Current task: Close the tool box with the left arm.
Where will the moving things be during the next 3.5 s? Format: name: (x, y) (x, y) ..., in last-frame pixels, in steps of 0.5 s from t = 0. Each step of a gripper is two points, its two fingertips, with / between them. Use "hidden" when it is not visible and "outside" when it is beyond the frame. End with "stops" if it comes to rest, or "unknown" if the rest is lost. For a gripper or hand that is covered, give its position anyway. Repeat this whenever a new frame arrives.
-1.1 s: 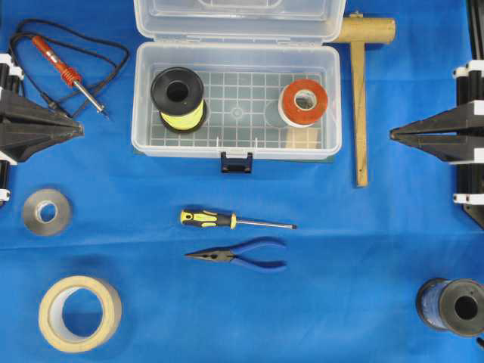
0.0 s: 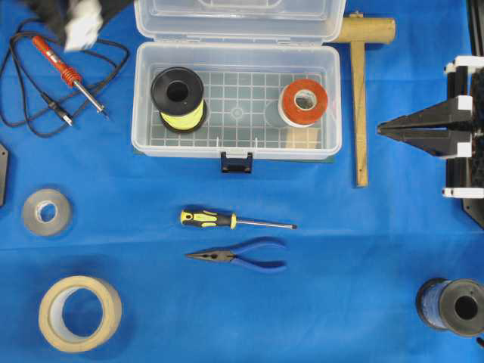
clear plastic toolbox lid: (240, 17) (240, 17) (240, 17) (241, 17) (242, 18) (241, 41) (239, 88) (239, 88)
robot's left gripper: outside outside outside outside outside/(227, 15) (208, 68)/(210, 126) (192, 119)/(188, 180) (156, 109)/(150, 175)
robot's right gripper: (406, 114)/(406, 103) (398, 118)/(398, 107) (395, 119)/(395, 108) (391, 115)/(391, 105) stops

